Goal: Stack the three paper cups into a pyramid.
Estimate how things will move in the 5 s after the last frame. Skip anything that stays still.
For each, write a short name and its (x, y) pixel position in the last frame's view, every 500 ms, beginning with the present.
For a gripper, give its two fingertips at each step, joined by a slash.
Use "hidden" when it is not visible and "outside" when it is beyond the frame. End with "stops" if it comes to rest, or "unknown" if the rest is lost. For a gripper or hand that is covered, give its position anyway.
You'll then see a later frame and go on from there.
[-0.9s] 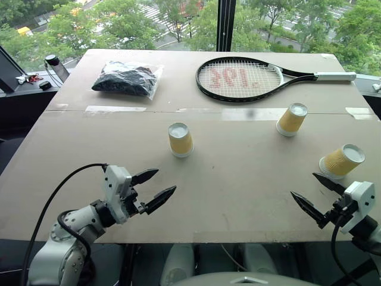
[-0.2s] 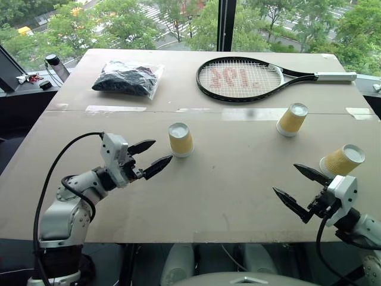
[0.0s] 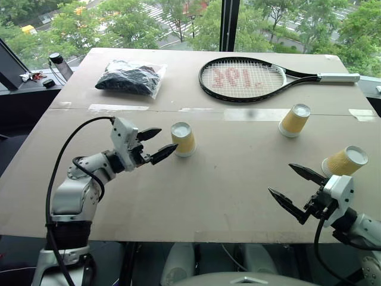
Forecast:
yellow paper cup: (183, 139) (185, 140) (210, 139) (211, 142) (211, 143) (211, 143) (211, 143) (211, 143) (207, 143) stops
yellow paper cup: (344, 163) (344, 163) (344, 163) (344, 163) (344, 163) (344, 163) (344, 163) (341, 160) (260, 152) (238, 148) (234, 148)
left gripper: (162, 129)/(178, 144) (185, 127)/(193, 140) (210, 127)/(217, 140) (206, 127)/(216, 144) (202, 129)/(210, 152) (207, 142)/(211, 171) (210, 151)/(212, 183) (205, 145)/(210, 177) (170, 147)/(177, 174) (144, 155)/(151, 183) (139, 156)/(145, 185)
right gripper: (268, 188)/(289, 164) (270, 191)/(292, 167) (270, 189)/(294, 167) (271, 185)/(297, 164) (296, 158)/(330, 145) (332, 142)/(362, 139) (338, 149)/(362, 145) (334, 149)/(358, 144) (252, 150)/(270, 137) (229, 148)/(246, 132) (225, 148)/(242, 132)

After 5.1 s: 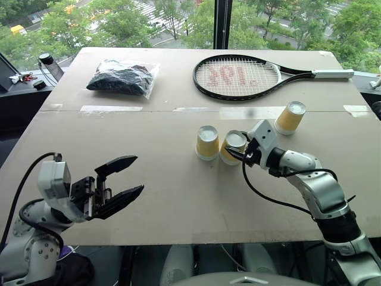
yellow paper cup: (289, 118) hidden (289, 118) (278, 110) (266, 101) (243, 102) (233, 116) (227, 122) (225, 126) (226, 126) (229, 127)
left gripper: (138, 157)/(144, 186) (135, 148)/(143, 176) (135, 148)/(142, 177) (135, 151)/(141, 179) (135, 153)/(141, 182) (135, 156)/(140, 184) (126, 157)/(132, 186) (122, 158)/(128, 187) (122, 159)/(128, 188) (124, 159)/(132, 185) (129, 151)/(142, 169)
right gripper: (224, 148)/(241, 132) (236, 114)/(257, 91) (273, 110)/(292, 102) (264, 103)/(284, 95) (255, 96)/(277, 88) (232, 101)/(255, 87) (221, 115)/(243, 101) (213, 122)/(234, 103) (210, 130)/(227, 104) (226, 118)/(243, 88) (260, 134)/(277, 101)

